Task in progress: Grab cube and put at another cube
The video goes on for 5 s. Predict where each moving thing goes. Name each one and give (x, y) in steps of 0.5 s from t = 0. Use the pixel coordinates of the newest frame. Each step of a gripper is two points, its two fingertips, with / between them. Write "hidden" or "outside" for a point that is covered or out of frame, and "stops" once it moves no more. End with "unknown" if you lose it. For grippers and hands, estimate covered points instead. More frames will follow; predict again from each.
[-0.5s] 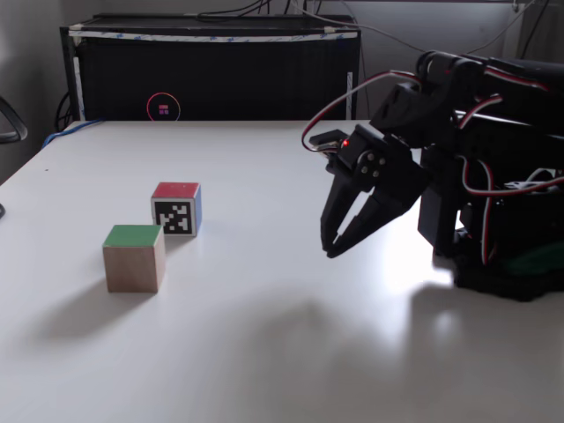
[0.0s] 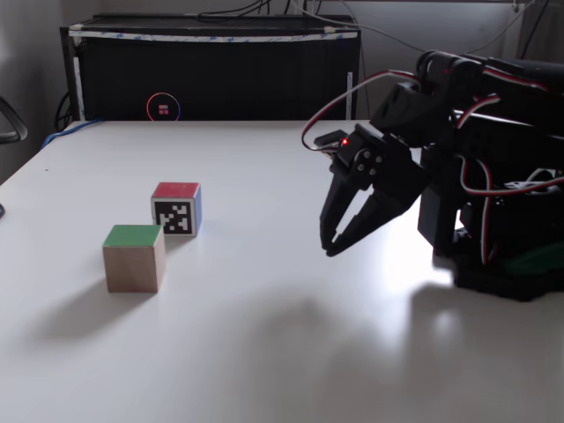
wooden cube with green top: (134, 258) (134, 258) (134, 258) (134, 258) (134, 258) (134, 258) (134, 247) (135, 233) (135, 219) (158, 130) (170, 146)
gripper: (329, 256)/(329, 256) (316, 237)/(316, 237) (232, 204)/(217, 197) (202, 194)/(120, 164) (184, 224)/(101, 209) (173, 238)/(92, 226) (171, 254)/(97, 246) (164, 260)/(120, 255) (160, 219)/(118, 209) (180, 137)/(145, 121) (191, 151)/(157, 138)

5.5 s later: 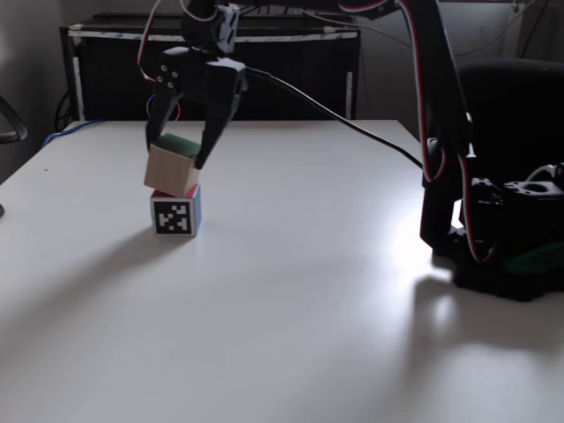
gripper: (196, 171)/(161, 161) (197, 176)/(155, 166) (201, 165)/(146, 153) (229, 119)/(158, 96) (292, 217)/(247, 187) (314, 248)/(313, 248) (329, 255)/(329, 255) (327, 250)/(327, 250) stops

